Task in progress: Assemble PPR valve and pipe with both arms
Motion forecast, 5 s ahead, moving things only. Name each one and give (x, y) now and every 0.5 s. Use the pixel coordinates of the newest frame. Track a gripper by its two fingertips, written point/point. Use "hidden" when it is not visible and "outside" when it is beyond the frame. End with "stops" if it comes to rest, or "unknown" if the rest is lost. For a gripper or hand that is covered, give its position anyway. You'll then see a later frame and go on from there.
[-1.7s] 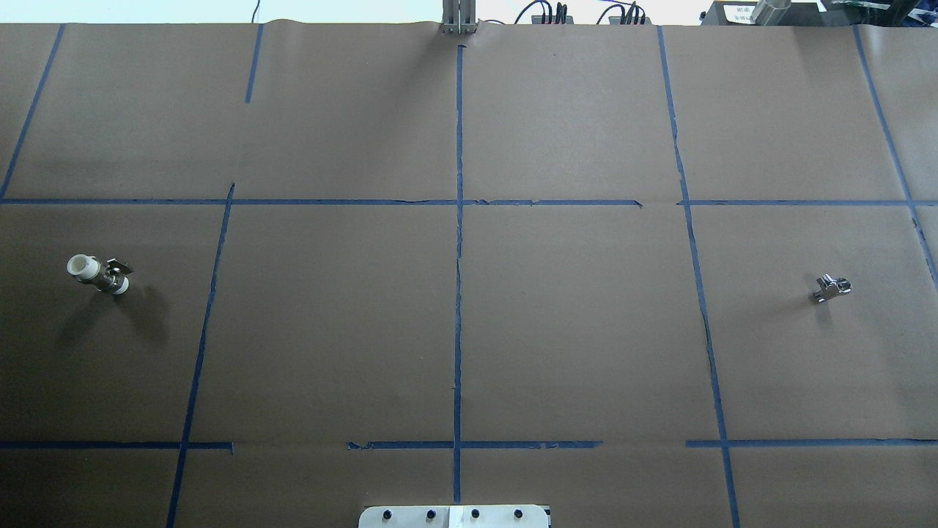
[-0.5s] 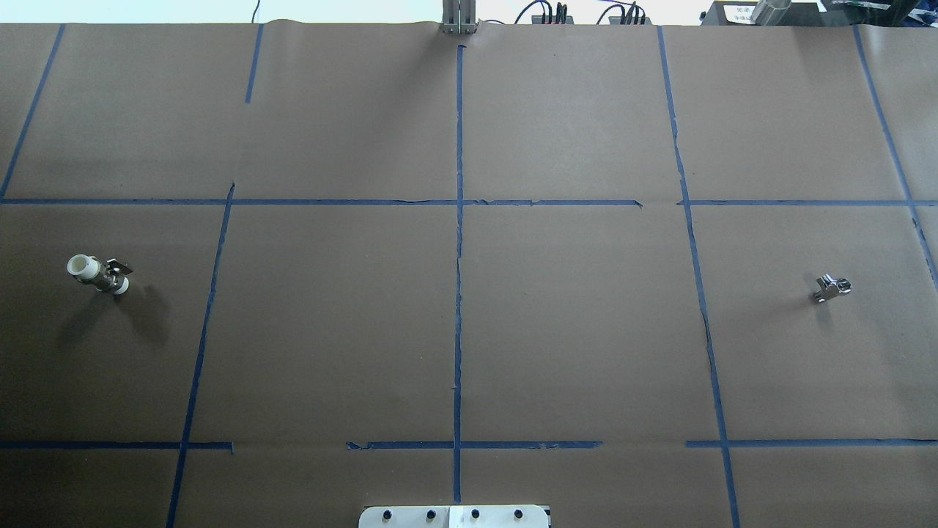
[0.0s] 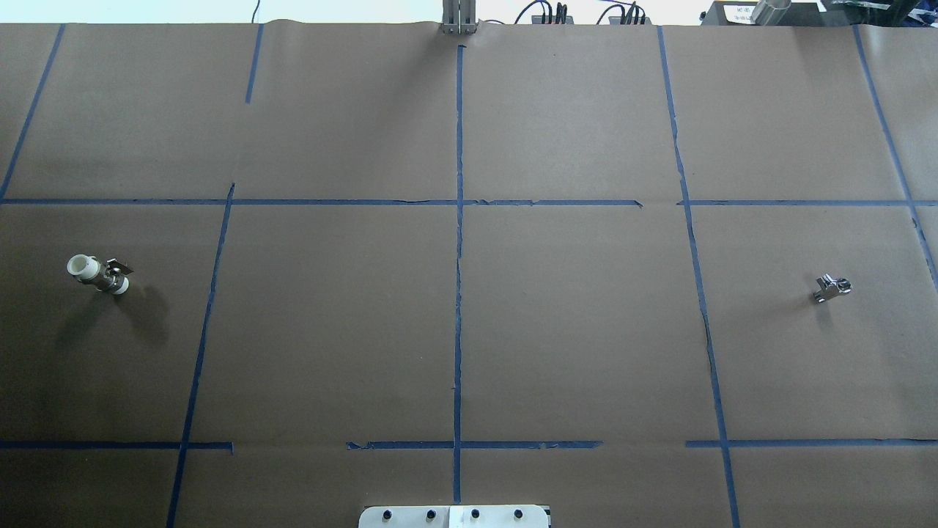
white PPR pipe with metal valve body: (100, 274) (100, 274) (100, 274) (100, 274) (100, 274) (124, 262) (190, 251) (316, 259) (413, 258) (453, 264) (454, 273)
robot's left gripper: outside outside/(29, 231) (39, 259)/(98, 259) (50, 264)/(106, 265) (72, 267)/(94, 267) (79, 260)/(101, 260) (167, 241)/(190, 235) (308, 254)/(329, 242) (423, 249)/(441, 235) (443, 265)/(460, 252) (445, 273)/(461, 259)

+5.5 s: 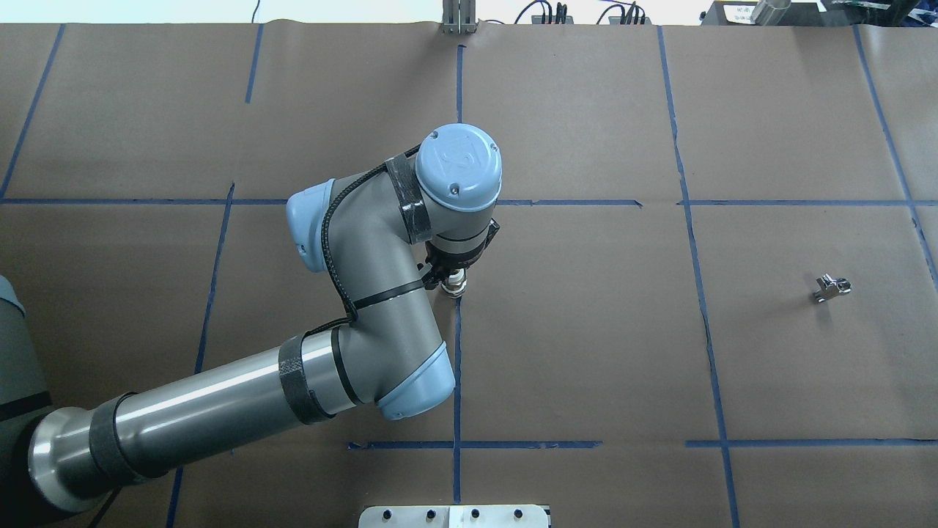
small chrome valve fitting: (831, 287) (831, 287) (831, 287) (831, 287) (831, 287) (831, 287) (831, 287) (831, 287) (831, 287) (831, 287) (815, 276)
robot's left gripper: (443, 278)/(462, 263) (434, 281)/(471, 259) (357, 280)/(417, 264) (200, 249)/(263, 258) outside/(37, 229) outside outside stops
robot's right gripper: outside outside outside outside outside outside (883, 275)/(929, 262) (829, 303)/(873, 288) (817, 308)/(857, 291) (817, 301)/(842, 290) (821, 296)/(833, 291)

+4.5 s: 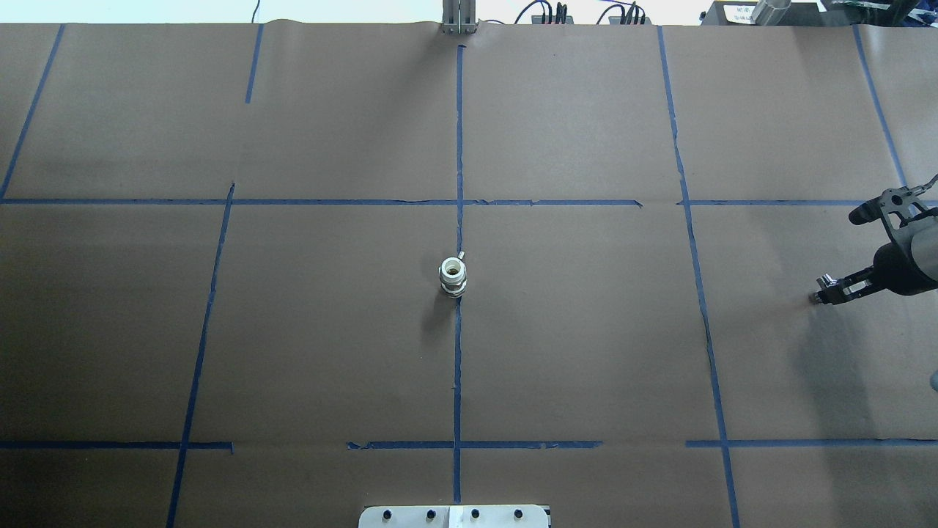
small chrome valve fitting: (831, 287) (814, 275) (768, 257) (650, 238) (517, 243) (465, 252) (454, 259) stops
robot's right gripper: (818, 301)/(841, 291) (819, 296)/(832, 290) (772, 263)/(785, 260) (628, 247)/(644, 246) (503, 250)/(521, 250) (451, 255)/(469, 255) (446, 266)/(464, 266) (444, 264)/(462, 264) (445, 268)/(463, 268) (443, 276)/(461, 275) (441, 276)/(465, 275)

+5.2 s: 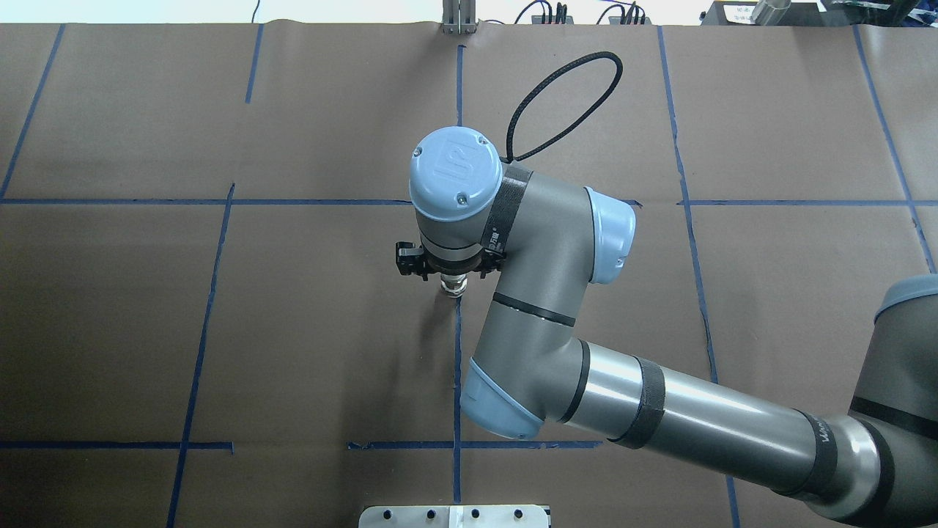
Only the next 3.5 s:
robot's right gripper: (429, 275)/(477, 273) (424, 272)/(484, 270) (454, 228)/(514, 224) (581, 198)/(638, 185) (787, 204)/(831, 176) outside outside outside

